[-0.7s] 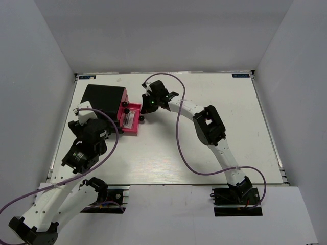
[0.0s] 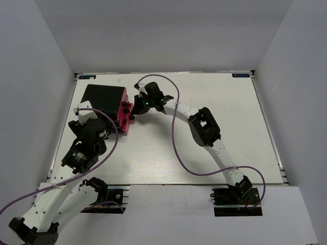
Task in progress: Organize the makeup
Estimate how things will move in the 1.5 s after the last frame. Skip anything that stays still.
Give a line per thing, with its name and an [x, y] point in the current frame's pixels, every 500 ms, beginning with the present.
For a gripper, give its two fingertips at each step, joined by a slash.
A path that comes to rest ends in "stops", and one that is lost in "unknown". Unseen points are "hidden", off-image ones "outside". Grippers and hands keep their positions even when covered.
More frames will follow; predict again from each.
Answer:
robot's left gripper: [83, 125]/[102, 117] [83, 125]/[102, 117] [84, 124]/[102, 117] [108, 120]/[126, 121]
robot's right gripper: [131, 114]/[131, 114] [128, 113]/[128, 113] [129, 114]/[129, 114] [153, 103]/[159, 100]

